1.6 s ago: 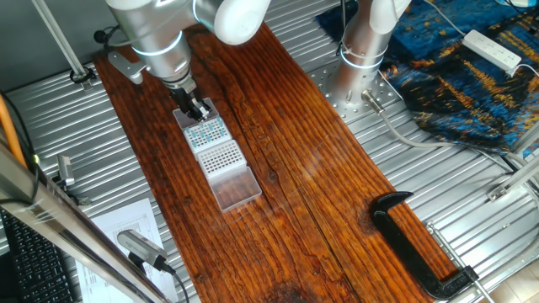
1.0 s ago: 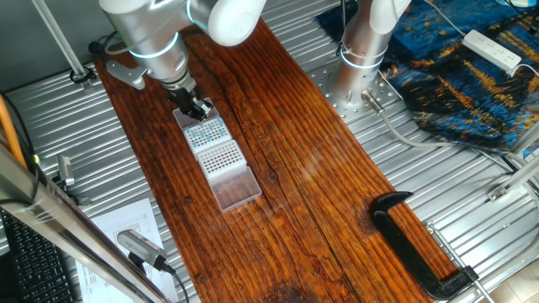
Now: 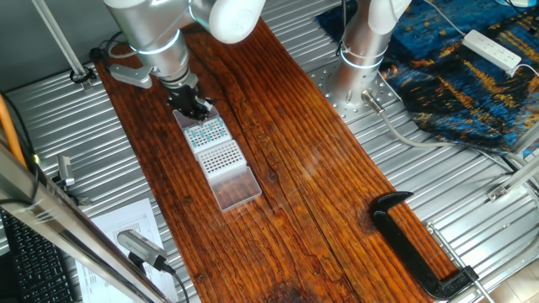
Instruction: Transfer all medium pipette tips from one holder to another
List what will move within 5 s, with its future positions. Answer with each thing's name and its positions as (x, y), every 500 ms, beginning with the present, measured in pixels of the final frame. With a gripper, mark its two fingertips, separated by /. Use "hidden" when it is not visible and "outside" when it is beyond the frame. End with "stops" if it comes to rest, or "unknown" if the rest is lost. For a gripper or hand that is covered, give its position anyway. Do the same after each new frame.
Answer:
gripper: (200, 123)/(200, 123) (200, 123)/(200, 123) (200, 124)/(200, 124) (199, 125)/(199, 125) (200, 126)/(200, 126) (195, 136)/(194, 136) (192, 146)/(184, 140) (192, 147)/(187, 143) (193, 148)/(188, 144) stops

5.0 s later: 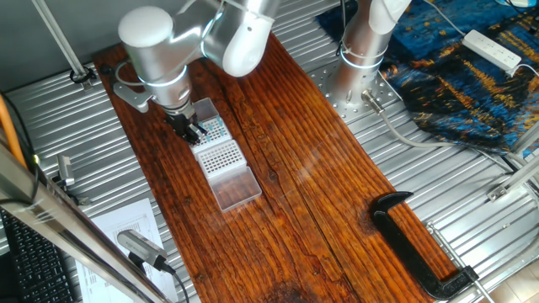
blue pipette tip: (206, 135) (206, 132) (206, 129) (205, 125) (212, 140) (215, 147) (217, 151) stops
gripper: (193, 146)/(191, 145) (192, 143)/(191, 142) (191, 140)/(190, 139) (190, 138)/(189, 137) (198, 151)/(196, 150) (202, 159)/(200, 158) (201, 161)/(200, 160) stops

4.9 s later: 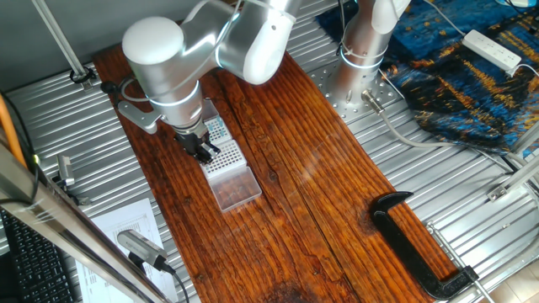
gripper: (204, 163)/(203, 162) (204, 165)/(202, 164) (207, 166)/(198, 160) (197, 152)/(191, 149) (206, 140)/(200, 137) (209, 141)/(203, 138) (208, 138)/(202, 136) (209, 139)/(203, 137) (212, 139)/(206, 136) stops

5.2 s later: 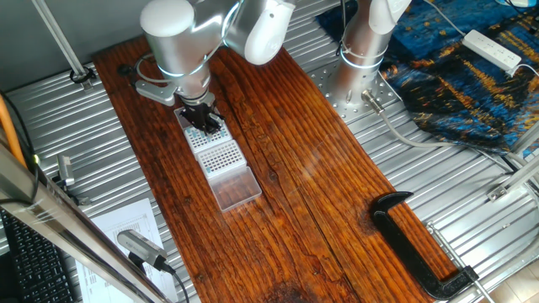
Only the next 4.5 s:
blue pipette tip: (223, 122) (224, 119) (225, 122) (227, 125) (229, 129) (230, 133) (231, 135) (231, 137) (232, 139) (232, 142)
gripper: (209, 136)/(208, 135) (209, 131)/(208, 130) (207, 128)/(205, 127) (213, 140)/(211, 139) (216, 145)/(215, 144) stops

